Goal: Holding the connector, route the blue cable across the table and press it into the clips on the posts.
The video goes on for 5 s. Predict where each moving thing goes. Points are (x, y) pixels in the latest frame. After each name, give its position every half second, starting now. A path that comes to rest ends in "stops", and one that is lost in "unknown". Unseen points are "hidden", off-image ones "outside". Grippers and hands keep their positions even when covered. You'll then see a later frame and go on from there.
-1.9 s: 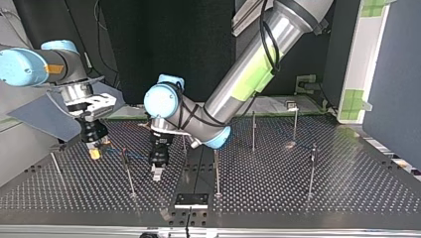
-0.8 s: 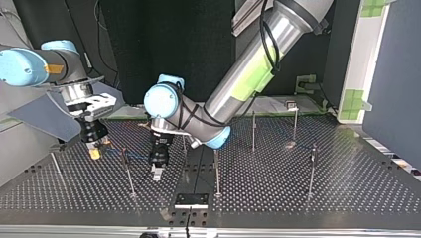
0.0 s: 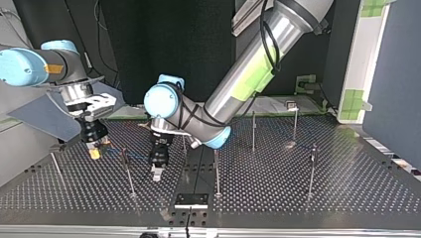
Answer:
robot's left gripper: (156, 175) (155, 175) (159, 159) (160, 158) (166, 163) (164, 137) (161, 131) (164, 119) (182, 97) (203, 80) (215, 63)

